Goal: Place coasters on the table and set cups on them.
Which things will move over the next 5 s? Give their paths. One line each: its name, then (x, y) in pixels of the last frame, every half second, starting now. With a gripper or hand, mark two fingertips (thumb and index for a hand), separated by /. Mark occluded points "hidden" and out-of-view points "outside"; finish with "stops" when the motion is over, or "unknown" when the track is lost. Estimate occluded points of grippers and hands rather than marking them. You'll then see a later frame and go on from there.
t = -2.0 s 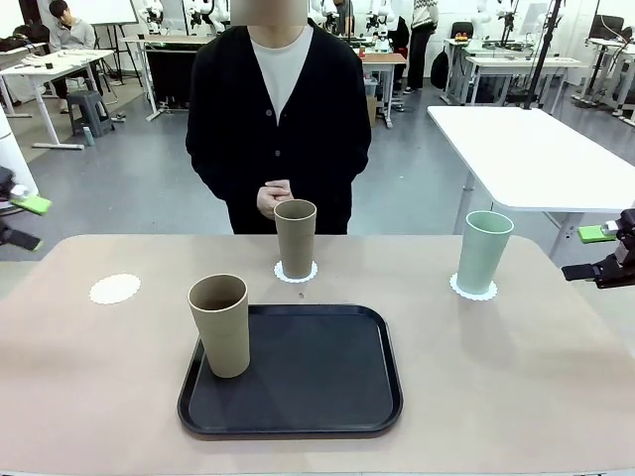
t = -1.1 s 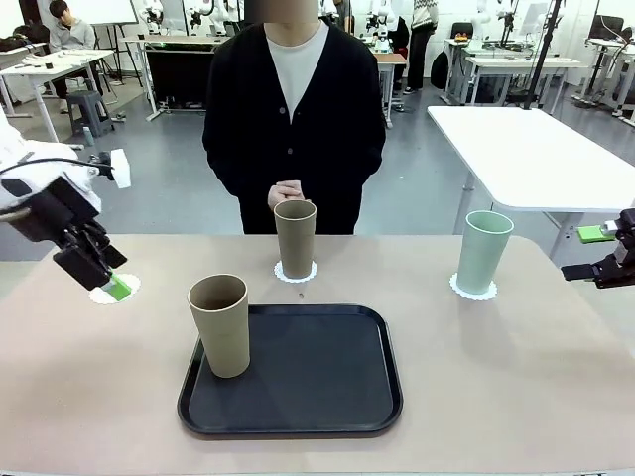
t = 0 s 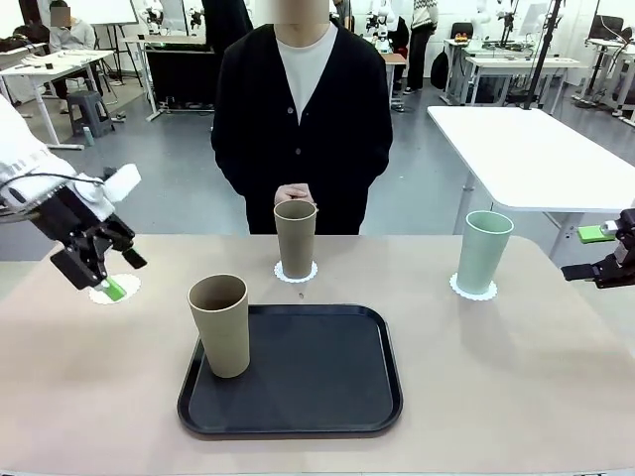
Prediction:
hand on the right: (285, 185)/(290, 200) (286, 191)/(288, 206) (293, 190)/(293, 210) (298, 213)/(300, 229) stops
robot's left gripper: (121, 298)/(143, 268) (132, 298)/(163, 264) (172, 311)/(189, 274) (175, 308)/(191, 271) (175, 310)/(192, 274) (157, 303)/(181, 272) (153, 325)/(180, 292) (168, 325)/(192, 292) (182, 332)/(207, 299) (192, 340)/(219, 306) (203, 344)/(230, 310)

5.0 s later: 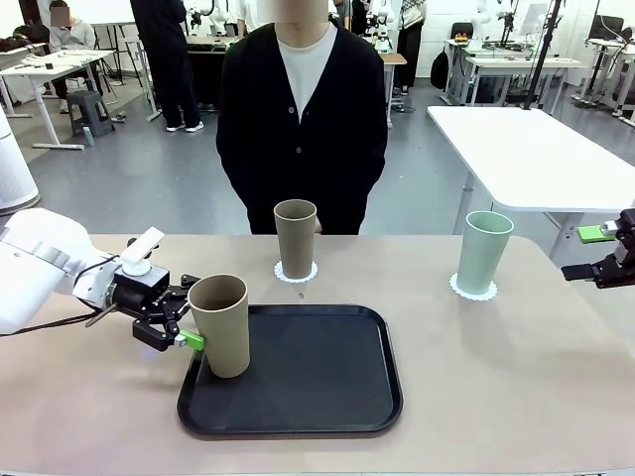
tan cup: (221, 325) (221, 325) (223, 325) (220, 304) (199, 251) (181, 209) (170, 197) (123, 175) (77, 180) (56, 183) (56, 183)
robot's left gripper: (203, 344)/(230, 310) (211, 348)/(237, 313) (232, 345)/(241, 332) (222, 350)/(245, 319) (200, 269)/(224, 240) (182, 238)/(207, 211) (180, 231)/(204, 204) (124, 192)/(143, 172) (80, 203)/(99, 182) (63, 203)/(79, 182) (63, 203)/(79, 182)

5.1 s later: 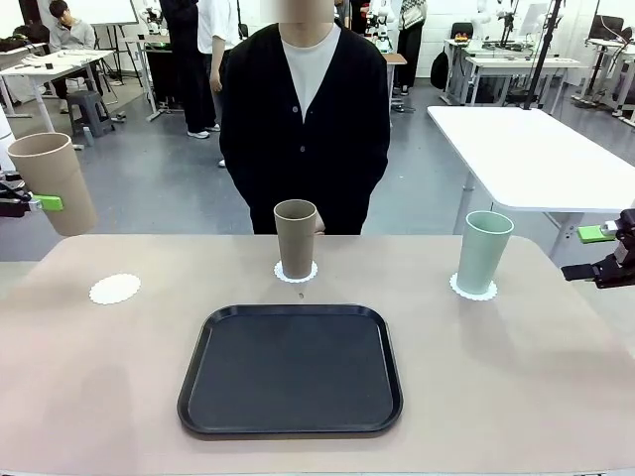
tan cup: (56, 183) (57, 189) (64, 211) (68, 228) (87, 237) (97, 238) (96, 245) (95, 251) (94, 255) stops
robot's left gripper: (63, 204)/(79, 182) (65, 208)/(81, 187) (69, 232)/(87, 210) (71, 250)/(90, 225) (94, 259)/(110, 236) (103, 255)/(118, 235) (99, 262)/(115, 241) (99, 268)/(116, 247) (97, 273)/(115, 252) (97, 275)/(115, 252) (98, 279)/(117, 257)

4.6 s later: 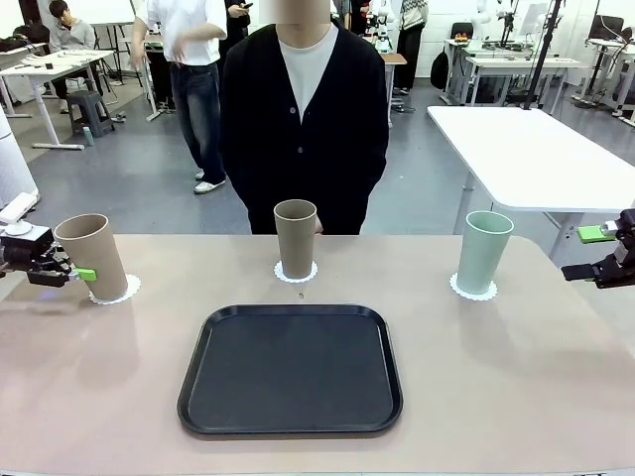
robot's left gripper: (97, 275)/(115, 253) (98, 279)/(118, 257) (98, 279)/(118, 256) (97, 280)/(119, 255) (98, 281)/(120, 255) (97, 282)/(120, 256) (96, 280)/(119, 255) (93, 282)/(117, 257) (88, 280)/(112, 256) (84, 278)/(107, 255) (82, 280)/(105, 257)

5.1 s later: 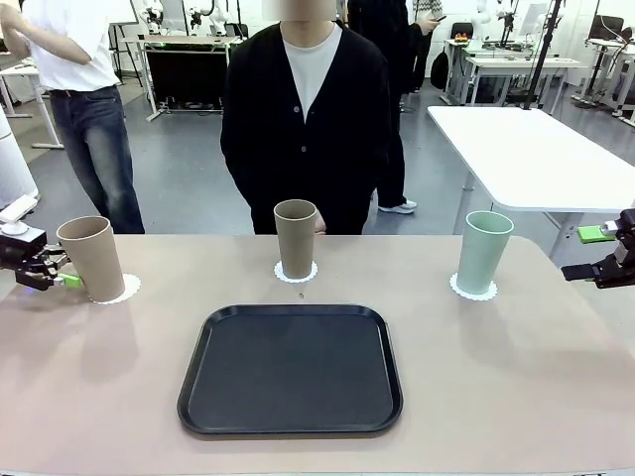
robot's left gripper: (82, 282)/(105, 259) (77, 286)/(101, 263) (42, 263)/(62, 238) outside/(17, 177) outside/(15, 197) (23, 239)/(29, 209) (18, 235)/(25, 205) (3, 278)/outside outside outside outside

